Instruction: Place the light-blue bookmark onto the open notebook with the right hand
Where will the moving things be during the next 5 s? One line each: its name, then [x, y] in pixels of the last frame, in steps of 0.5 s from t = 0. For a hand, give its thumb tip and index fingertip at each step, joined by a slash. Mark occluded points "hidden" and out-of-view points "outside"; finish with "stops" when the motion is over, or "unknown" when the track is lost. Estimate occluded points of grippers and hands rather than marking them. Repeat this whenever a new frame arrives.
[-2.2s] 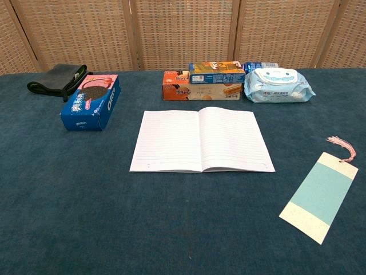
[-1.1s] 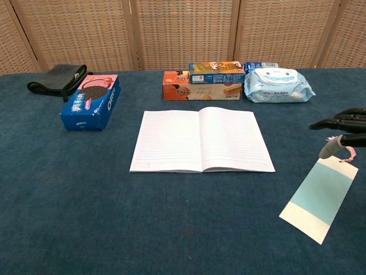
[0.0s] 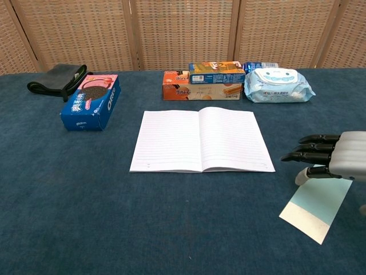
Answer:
light-blue bookmark with pink tassel: [320, 195] [320, 195] [320, 195] [325, 197] [327, 194] [311, 162] [263, 119] [215, 108] [189, 121] [169, 139] [164, 140]
five-fingered robot hand: [361, 210]/[297, 183] [359, 215]/[289, 186] [357, 216]/[285, 187] [351, 214]/[298, 193] [347, 210]/[301, 192] [330, 178]/[287, 162] [280, 131]/[240, 120] [231, 113]/[196, 109] [208, 119]/[167, 122] [192, 129]/[141, 140] [180, 109]/[136, 111]

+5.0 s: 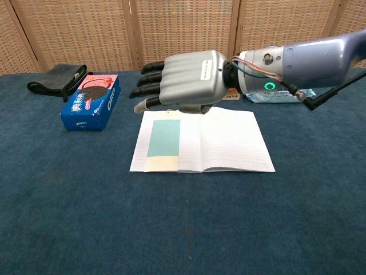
light-blue bookmark with pink tassel: [164, 140] [164, 140] [164, 140] [164, 140] [170, 141] [184, 140] [189, 137] [189, 135] [193, 137] [190, 139] [187, 141]
five-fingered robot hand: [180, 109]/[136, 111] [208, 114]/[177, 116] [182, 133]/[156, 134] [178, 145]/[154, 146] [189, 147]/[161, 147] [203, 147]/[175, 146] [205, 147]/[180, 143] [204, 148]/[181, 140] [208, 152]/[185, 143] [206, 153]/[182, 146] [202, 154]/[178, 148]

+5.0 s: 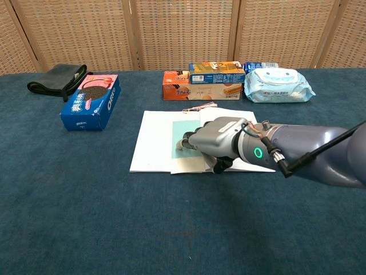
five-fingered robot hand: [202, 154]/[178, 148] [190, 140]/[166, 137] [185, 132]/[154, 134] [200, 137]/[168, 142] [204, 146]/[173, 150] [204, 145]/[174, 148] [202, 146]/[171, 149] [200, 148]/[169, 150] [195, 138]/[162, 139] [237, 117]/[198, 90] [308, 110]/[268, 44]

